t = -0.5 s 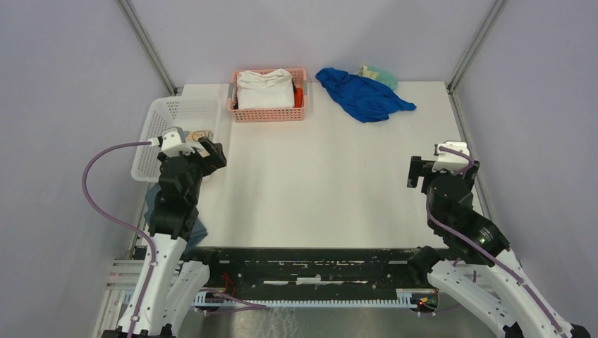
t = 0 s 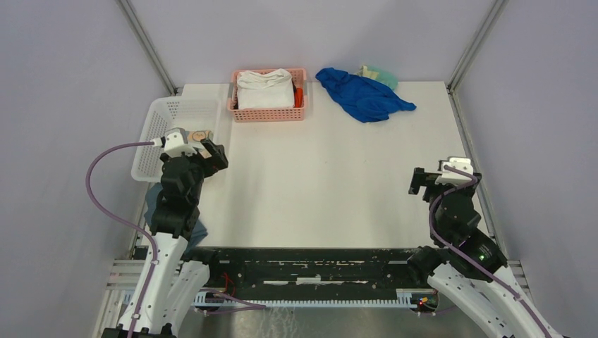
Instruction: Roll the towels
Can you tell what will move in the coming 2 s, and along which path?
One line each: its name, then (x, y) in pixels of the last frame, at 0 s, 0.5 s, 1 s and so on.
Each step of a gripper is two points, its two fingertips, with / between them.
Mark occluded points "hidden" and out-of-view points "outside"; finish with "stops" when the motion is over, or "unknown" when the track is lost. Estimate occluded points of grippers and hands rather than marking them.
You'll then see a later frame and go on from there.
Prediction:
robot's right gripper: (418, 167)/(452, 169) (413, 166)/(447, 167) stops

